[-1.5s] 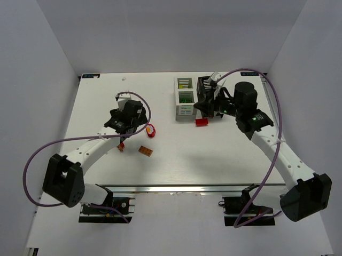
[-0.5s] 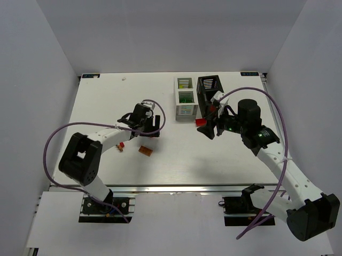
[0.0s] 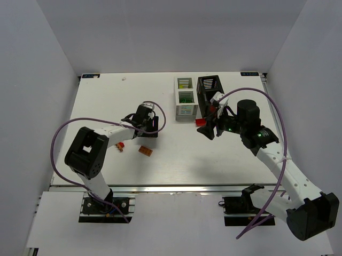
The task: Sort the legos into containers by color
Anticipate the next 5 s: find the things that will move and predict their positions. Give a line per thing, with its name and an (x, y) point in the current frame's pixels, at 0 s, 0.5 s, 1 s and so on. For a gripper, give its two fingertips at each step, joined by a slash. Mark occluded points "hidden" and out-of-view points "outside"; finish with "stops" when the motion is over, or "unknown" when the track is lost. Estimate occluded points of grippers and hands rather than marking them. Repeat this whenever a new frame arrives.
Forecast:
robot's left gripper: (144, 133)/(156, 134) (146, 129)/(155, 129) (167, 111)/(176, 114) (206, 93)/(214, 97) (213, 87)/(221, 91) (210, 87)/(220, 92) (187, 90)/(187, 90) (118, 123)/(134, 116) (106, 137)/(120, 129) (108, 139)/(120, 133) (112, 140)/(119, 136)
robot's right gripper: (197, 129)/(204, 120) (197, 129)/(204, 119) (215, 114)/(215, 114) (229, 109)/(229, 109) (228, 109)/(228, 109) (225, 110)/(225, 110) (214, 117)/(216, 114) (199, 132)/(203, 126) stops

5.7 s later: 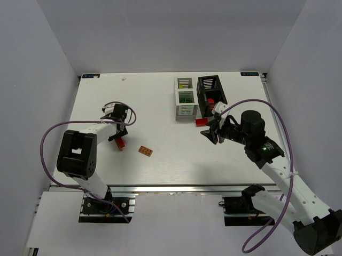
long red lego brick: (121, 142) (121, 142) (122, 142) (123, 142) (123, 142) (124, 142) (130, 138) (154, 126) (180, 124) (183, 131) (183, 135)
orange lego plate: (119, 146) (119, 145) (118, 145) (120, 145) (120, 145) (122, 145) (129, 141) (152, 129) (177, 128) (179, 131) hidden
robot's left gripper: (111, 138)/(119, 135) (116, 136)/(122, 134) (119, 135)/(124, 133) (118, 135)/(128, 132) (117, 137)/(129, 133) (114, 141)/(126, 137) (122, 140)/(128, 139) (159, 116)/(164, 115) (179, 123)/(182, 124) (182, 132)/(186, 137) (179, 132)/(184, 138)
robot's right gripper: (200, 132)/(205, 124) (200, 132)/(205, 124) (200, 132)/(205, 124) (200, 132)/(205, 124) (200, 132)/(205, 124) (201, 131)/(205, 124) (201, 131)/(205, 124) (192, 138)/(200, 126) (190, 120)/(201, 116) (191, 120)/(200, 119) (187, 129)/(194, 129)

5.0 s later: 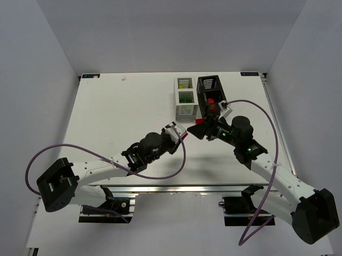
long red lego brick: (183, 135) hidden hidden (185, 134) (189, 131) (193, 136) (193, 146) stops
orange lego plate: hidden hidden hidden hidden (189, 128) (189, 136) (188, 147) stops
robot's left gripper: (179, 132)/(183, 138) (179, 132)/(184, 138) (180, 133)/(185, 139) (179, 132)/(185, 138) (170, 125)/(181, 137) (170, 121)/(179, 132) (179, 130)/(182, 141) (186, 143)/(187, 157) (185, 143)/(187, 156) (187, 147)/(187, 158) (186, 150)/(187, 156)
robot's right gripper: (188, 128)/(195, 128) (182, 134)/(189, 133) (181, 135)/(185, 133) (181, 134)/(184, 132) (190, 127)/(193, 124) (194, 137)/(195, 132) (193, 147)/(193, 141) stops

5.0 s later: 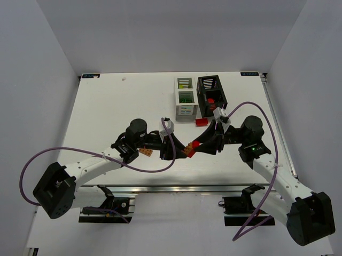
long red lego brick: (193, 149) (192, 146) (199, 125) (211, 99) (216, 97) (216, 101) (216, 101) (216, 101) (216, 101) hidden (216, 101)
orange lego plate: (188, 149) (181, 135) (179, 130) (177, 127) (176, 127) (177, 128) (177, 129) (176, 129) (176, 129) (178, 134) (179, 134)
robot's left gripper: (187, 151)/(187, 156) (179, 136)/(180, 142) (175, 130)/(177, 135) (174, 128)/(176, 134) (174, 128)/(176, 133) (174, 128)/(176, 134) (174, 131)/(176, 136) (175, 133)/(179, 139) (171, 132)/(176, 138) (171, 135)/(175, 141) (173, 137)/(177, 142)
robot's right gripper: (193, 148)/(192, 142) (193, 145)/(193, 139) (196, 128)/(198, 123) (215, 90)/(221, 89) (214, 92)/(220, 91) (213, 95)/(219, 93) (203, 113)/(206, 109) (201, 121)/(204, 116) (190, 128)/(193, 123) (182, 134)/(187, 130) (179, 138)/(182, 134)

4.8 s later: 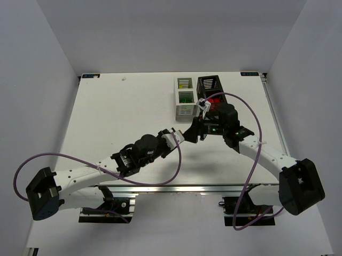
orange lego plate: (178, 134) (180, 135) (183, 132) (195, 113) (214, 77) (211, 78) (211, 78) (213, 76) hidden hidden hidden
robot's left gripper: (172, 136)/(176, 142) (174, 138)/(178, 144) (173, 135)/(180, 146) (155, 119)/(171, 132) (147, 115)/(163, 122) (146, 114)/(163, 122) (146, 114)/(163, 122) (146, 114)/(163, 121) (144, 114)/(161, 120) (143, 127)/(158, 123) (137, 147)/(150, 138)
robot's right gripper: (179, 137)/(184, 133) (178, 139)/(180, 136) (178, 138)/(179, 137) (197, 113)/(199, 113) (211, 76)/(213, 76) (210, 78)/(211, 78) (210, 77)/(212, 76) (211, 77)/(213, 77) (207, 80)/(218, 78) (201, 120)/(202, 116) (200, 136)/(204, 127)

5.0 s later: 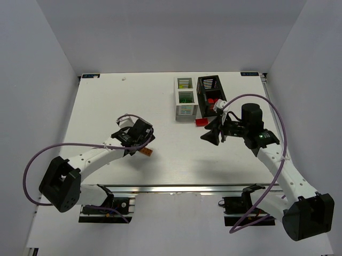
orange lego plate: (145, 151) (145, 151) (145, 151) (146, 152) (147, 153) (148, 153) hidden (212, 82) (210, 72) (209, 74) hidden
robot's left gripper: (136, 147)/(150, 137) (137, 153)/(149, 144) (137, 149)/(147, 143) (134, 155)/(147, 148) (140, 156)/(150, 151) (148, 155)/(154, 153) (178, 122)/(184, 124) (208, 81)/(213, 84) (206, 73)/(211, 76) (206, 76)/(211, 78) (204, 75)/(213, 80)
robot's right gripper: (200, 136)/(204, 128) (203, 133)/(208, 123) (204, 132)/(209, 121) (207, 132)/(212, 121) (208, 132)/(213, 121) (210, 132)/(215, 120) (217, 130)/(224, 118) (222, 129)/(230, 117) stops

